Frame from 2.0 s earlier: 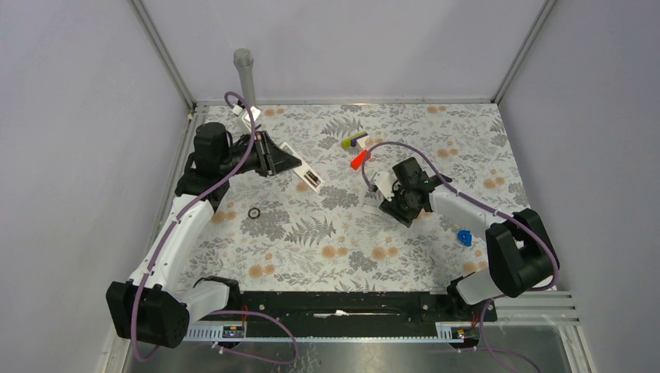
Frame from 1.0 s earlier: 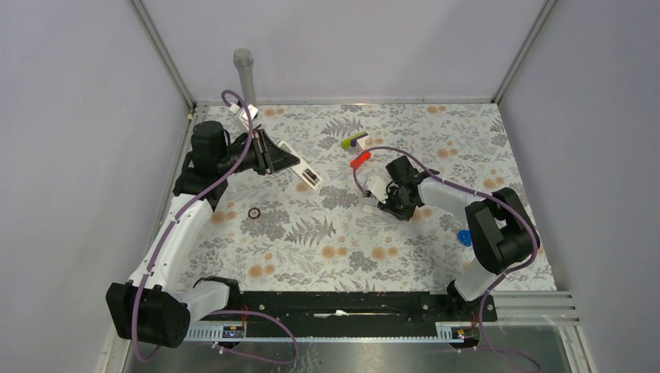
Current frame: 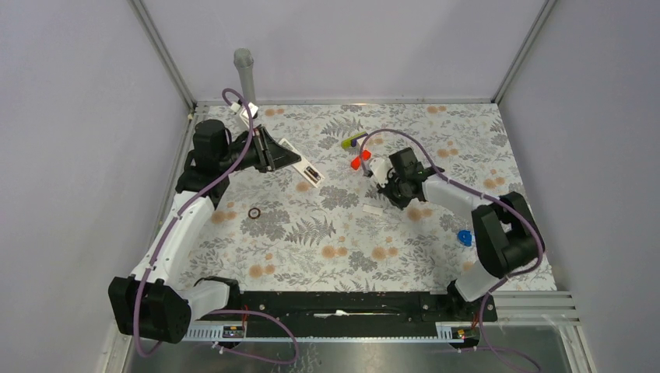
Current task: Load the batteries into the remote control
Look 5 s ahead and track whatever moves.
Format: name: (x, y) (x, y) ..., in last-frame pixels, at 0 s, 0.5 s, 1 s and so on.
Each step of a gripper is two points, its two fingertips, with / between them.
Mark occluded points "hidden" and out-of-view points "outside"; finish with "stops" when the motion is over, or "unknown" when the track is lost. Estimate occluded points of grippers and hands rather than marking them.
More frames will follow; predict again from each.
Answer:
white remote control: (302, 163) (318, 163) (322, 159) (324, 160) (325, 159) (324, 157) (323, 156) (323, 156) (323, 154) (323, 151) (322, 148)
robot's left gripper: (297, 156)/(300, 156) (316, 156)/(318, 155) (321, 151)/(322, 151) (323, 152)/(323, 151) (323, 151)/(324, 150) (322, 150)/(323, 148) (322, 150)/(323, 148) (321, 150)/(322, 148) (321, 149)/(321, 148) (320, 144)/(321, 142) (319, 141)/(320, 139)
robot's right gripper: (394, 202)/(394, 202) (379, 153)/(379, 153) (333, 164)/(333, 164) (329, 165)/(329, 165) (330, 167)/(330, 167) (331, 168)/(331, 167) (329, 173)/(333, 166) (328, 172)/(338, 160) (329, 160)/(355, 146) (328, 149)/(351, 156) (325, 153)/(343, 162)

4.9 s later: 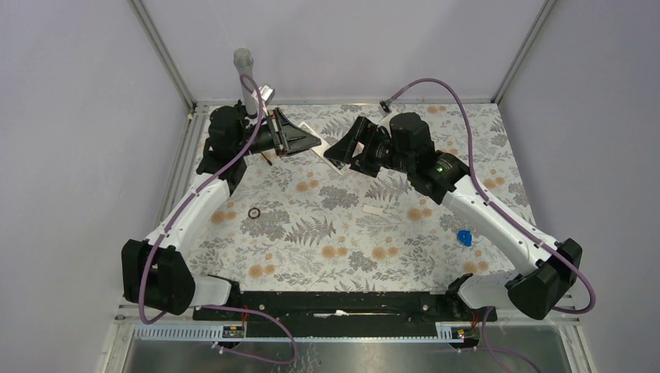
white remote control: (322, 148) (321, 149) (321, 149) (318, 151) (308, 159) (300, 156) (296, 155) stops
small dark battery: hidden hidden hidden (331, 162) (321, 169) (312, 166) (309, 164) stops
robot's left gripper: (319, 141)/(320, 140) (319, 143)/(320, 141) (319, 143)/(320, 141) (316, 144)/(316, 143) (305, 153)/(307, 152) (295, 150)/(297, 149) (291, 149)/(293, 147) stops
robot's right gripper: (325, 153)/(344, 162) (325, 154)/(340, 164) (327, 156)/(336, 163) (333, 151)/(350, 160) (353, 165)/(379, 157) (372, 212)/(386, 196) (370, 212)/(379, 199) (375, 218)/(381, 207) (376, 218)/(380, 212) (371, 219)/(384, 209) (370, 221)/(383, 209)

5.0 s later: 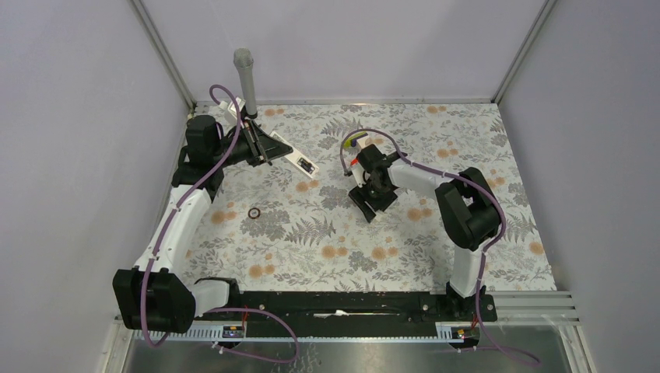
white remote control: (294, 155) (294, 155) (294, 155) (294, 156) (293, 156) (293, 156) (294, 161) (304, 174) (331, 194) (340, 195) (341, 195)
small dark battery: (306, 164) (306, 164) (306, 165) (306, 165) (305, 165) (305, 165) (306, 170) (315, 185) (340, 207) (350, 206) (350, 206)
robot's left gripper: (289, 149)/(291, 148) (289, 149)/(291, 148) (289, 150)/(291, 148) (289, 150)/(291, 149) (288, 150)/(290, 148) (288, 149)/(290, 148) (288, 152)/(290, 151) (300, 172)/(302, 170) (328, 189)/(330, 188) (338, 188)/(340, 186) (338, 187)/(340, 186)
robot's right gripper: (369, 221)/(382, 210) (367, 228)/(376, 221) (368, 227)/(380, 220) (368, 227)/(377, 222) (367, 227)/(377, 222) (366, 225)/(375, 221) (368, 223)/(375, 220) (368, 209)/(375, 205) (364, 210)/(370, 205) (364, 210)/(369, 205) (357, 214)/(363, 209)

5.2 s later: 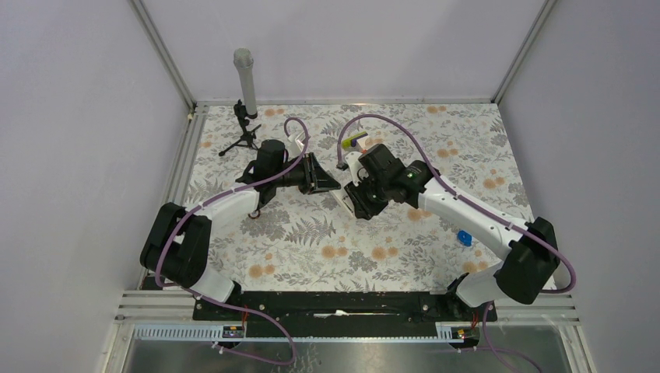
white remote control: (341, 195) (341, 195) (341, 195) (341, 195) (336, 196) (313, 192) (284, 186) (263, 183) (265, 188) stops
small dark battery: (351, 206) hidden hidden hidden (343, 207) (324, 201) (296, 193) (277, 189) (279, 194) stops
white battery cover: hidden hidden hidden (337, 224) (329, 282) (325, 307) (325, 308) (325, 308) hidden hidden hidden
robot's left gripper: (338, 187)/(340, 186) (338, 187)/(340, 186) (338, 188)/(341, 186) (339, 188)/(341, 186) (337, 189)/(339, 187) (307, 182)/(310, 180) (271, 178)/(274, 176) (260, 179)/(262, 177) (262, 184)/(264, 181) stops
robot's right gripper: (357, 215)/(362, 210) (356, 215)/(362, 210) (355, 213)/(360, 208) (355, 214)/(360, 209) (354, 214)/(361, 208) (345, 225)/(362, 211) (324, 298)/(331, 269) (319, 305)/(323, 284) (321, 293)/(324, 284) (332, 261)/(337, 256) (345, 233)/(368, 232)

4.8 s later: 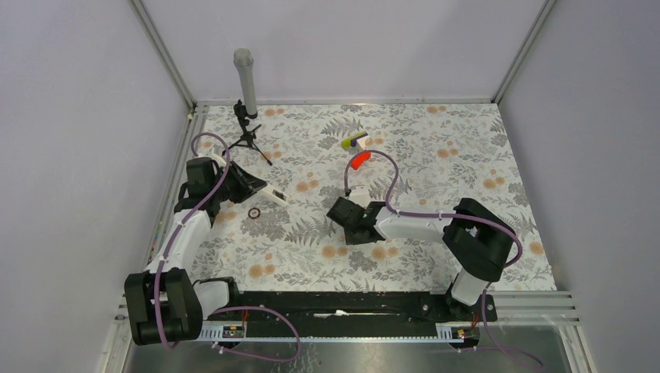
white battery cover: hidden (359, 237) (354, 234) hidden (337, 219) (340, 227) hidden hidden hidden hidden hidden
robot's right gripper: (352, 238)/(363, 236) (366, 220)/(373, 221) (371, 236)/(373, 236) (335, 237)/(337, 237) (328, 221)/(349, 212) (345, 241)/(357, 223) (346, 230)/(351, 220) (345, 230)/(351, 220) (347, 227)/(350, 221) (348, 234)/(357, 221) (352, 234)/(360, 223)

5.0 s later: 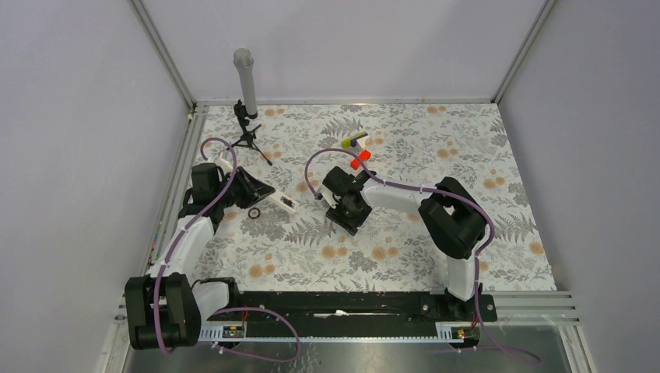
white remote control: (274, 197) (276, 197) (305, 204) (325, 201) (331, 201) (331, 202) (332, 203) (334, 207) (331, 207) (329, 203) (324, 182)
small dark battery: (288, 202) (290, 202) (317, 211) (337, 210) hidden hidden hidden hidden hidden hidden hidden
white battery cover: hidden hidden hidden hidden (342, 211) (342, 212) (343, 214) (344, 218) (342, 217) (341, 213) (336, 192)
robot's left gripper: (271, 191)/(273, 189) (273, 191)/(275, 189) (303, 197)/(306, 195) (328, 195)/(331, 194) (331, 196)/(333, 195) (332, 197)/(334, 195) (332, 197)/(334, 195) (333, 201)/(335, 199) (330, 200)/(332, 198) (326, 194)/(327, 192) (320, 176)/(321, 174)
robot's right gripper: (352, 234)/(360, 223) (354, 230)/(359, 224) (357, 222)/(362, 215) (354, 222)/(359, 216) (354, 223)/(358, 217) (352, 223)/(357, 217) (351, 220)/(356, 215) (350, 216)/(354, 212) (348, 216)/(353, 211) (339, 201)/(352, 193) (339, 182)/(363, 185)

